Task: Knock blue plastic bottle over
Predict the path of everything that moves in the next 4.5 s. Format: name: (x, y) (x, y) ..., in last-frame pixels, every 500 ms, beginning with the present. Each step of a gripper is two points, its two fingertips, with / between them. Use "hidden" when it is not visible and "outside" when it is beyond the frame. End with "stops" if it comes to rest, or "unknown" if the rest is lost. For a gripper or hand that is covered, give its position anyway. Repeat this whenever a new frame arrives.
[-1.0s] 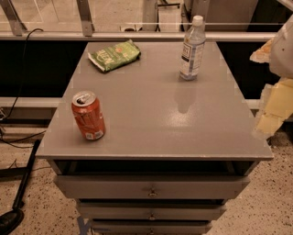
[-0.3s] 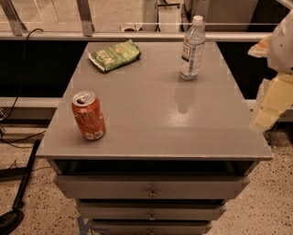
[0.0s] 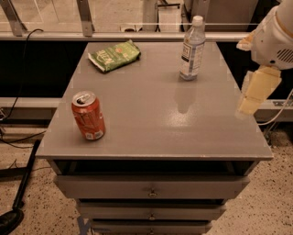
clear plastic bottle with blue label: (192, 50) (192, 50) (192, 50) (192, 50) (192, 50) (192, 50) (175, 59) (155, 73) (146, 88) (148, 99)
robot gripper: (241, 115)/(238, 46) (220, 94)/(225, 37) (213, 81)/(225, 35) (209, 73)/(224, 36) (203, 73)/(218, 37) (190, 72)/(203, 37) (179, 71)/(191, 36) (171, 70)/(184, 34) (171, 69)/(179, 34) (175, 70)/(184, 34)

